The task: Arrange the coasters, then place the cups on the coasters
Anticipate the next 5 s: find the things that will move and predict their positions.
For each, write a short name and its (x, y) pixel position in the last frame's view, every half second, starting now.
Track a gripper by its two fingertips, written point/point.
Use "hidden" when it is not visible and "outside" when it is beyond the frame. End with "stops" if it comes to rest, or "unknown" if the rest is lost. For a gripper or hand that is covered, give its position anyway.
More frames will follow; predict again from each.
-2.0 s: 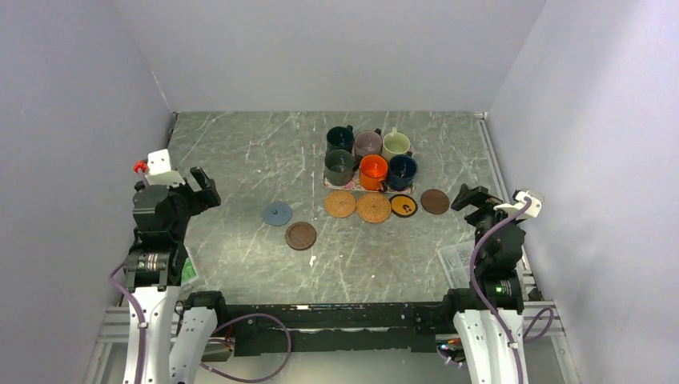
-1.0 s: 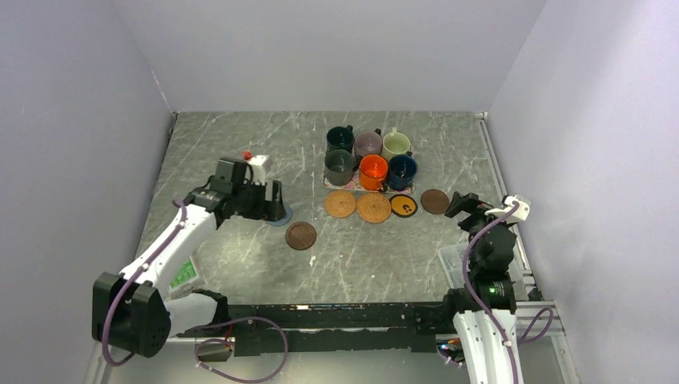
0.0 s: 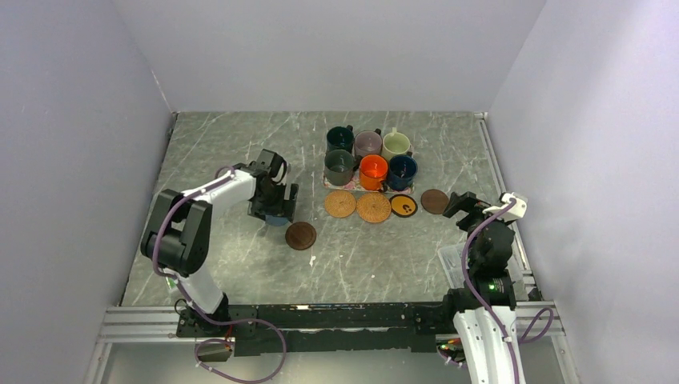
blue coaster: (278, 214) (276, 214) (269, 209) (262, 201) (259, 196) (259, 195) (259, 195) (259, 195) (259, 195) (255, 193) (246, 185)
robot's left gripper: (266, 219)/(292, 221) (262, 220)/(288, 223) (254, 218)/(281, 219) (249, 211)/(275, 210) (235, 202)/(259, 198) (234, 189)/(257, 185) (246, 185)/(273, 181) (249, 207)/(275, 205) (247, 207)/(273, 206) (242, 204)/(267, 203) (231, 198)/(255, 194)

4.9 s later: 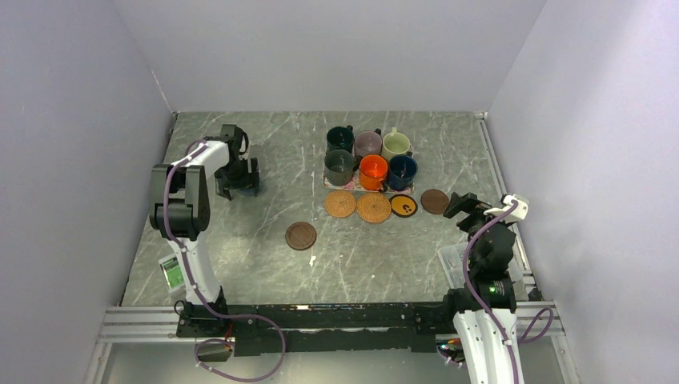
dark brown wooden coaster: (300, 236) (300, 236) (300, 236) (300, 236) (300, 236) (300, 236) (300, 236) (300, 236) (297, 234) (290, 228) (273, 218)
robot's left gripper: (231, 199)/(255, 195) (232, 196)/(258, 192) (232, 192)/(258, 188) (222, 187)/(246, 180) (222, 181)/(248, 174) (239, 158)/(268, 156) (239, 162)/(267, 159) (237, 160)/(265, 157) (233, 160)/(262, 155) (219, 155)/(249, 149) (217, 155)/(246, 148)
robot's right gripper: (455, 193)/(485, 206) (456, 193)/(485, 206) (455, 193)/(485, 206) (455, 193)/(485, 206) (436, 193)/(464, 198) (387, 207)/(409, 201) (332, 227)/(352, 213) (309, 242)/(327, 226) (305, 251)/(321, 234) (293, 244)/(308, 229) (275, 233)/(290, 218)

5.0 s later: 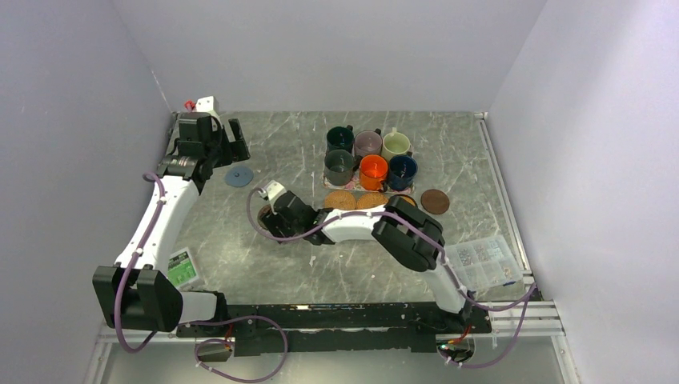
dark brown wooden coaster: (272, 217) (261, 206) (256, 201) stops
robot's right gripper: (272, 231)/(287, 217) (260, 219)/(276, 206) (255, 213)/(271, 200) (259, 218)/(280, 200) (280, 238)/(300, 217) (302, 229)/(326, 213) (324, 217)/(347, 208) (323, 215)/(344, 206) (308, 223)/(326, 212) (286, 235)/(303, 223) (270, 242)/(285, 230)

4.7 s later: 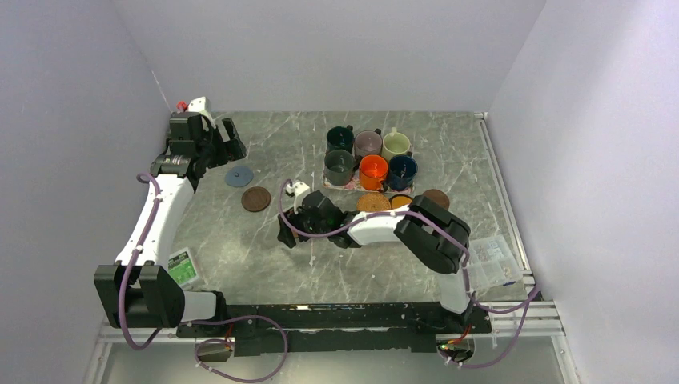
woven tan coaster: (373, 208) (373, 208) (373, 208) (373, 208) (373, 208) (373, 208) (369, 208) (365, 208) (332, 213) (320, 207) (313, 202)
robot's right gripper: (278, 239)/(294, 227) (262, 245)/(278, 232) (259, 239)/(277, 227) (259, 239)/(277, 227) (263, 224)/(285, 209) (339, 205)/(362, 201) (350, 207)/(374, 205) (341, 207)/(364, 206) (305, 216)/(327, 211) (295, 207)/(317, 203) (288, 202)/(310, 198)

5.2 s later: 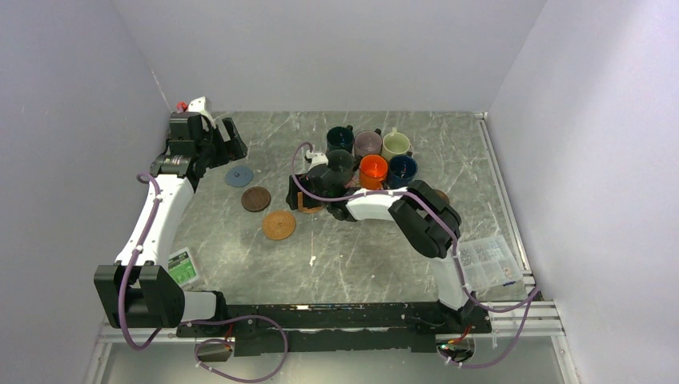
orange coaster with black rim: hidden hidden hidden (403, 206) (403, 206) (403, 206) (403, 206) (399, 207) (392, 213) (376, 226) (353, 232)
robot's right gripper: (287, 201)/(309, 197) (288, 202)/(309, 198) (310, 198)/(335, 192) (370, 205)/(396, 206) (396, 196)/(424, 201) (392, 199)/(419, 203) (391, 195)/(417, 199) (388, 198)/(414, 201) (379, 204)/(406, 207) (362, 220)/(389, 221) (339, 227)/(366, 224)

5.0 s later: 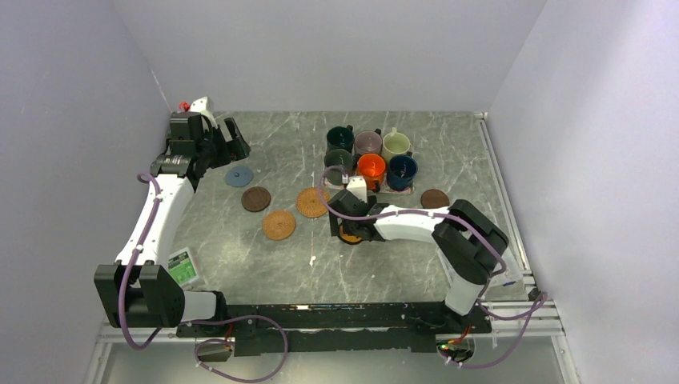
dark brown wooden coaster: (435, 202) (435, 202) (435, 202) (435, 202) (435, 202) (435, 202) (435, 202) (435, 202) (435, 202) (427, 217) (405, 231)
robot's right gripper: (337, 227)/(364, 223) (329, 226)/(356, 222) (328, 224)/(355, 220) (327, 224)/(355, 220) (344, 195)/(375, 192) (423, 178)/(452, 190) (434, 190)/(450, 199) (428, 193)/(437, 198) (423, 198)/(434, 204) (414, 213)/(426, 221) (389, 229)/(402, 235)

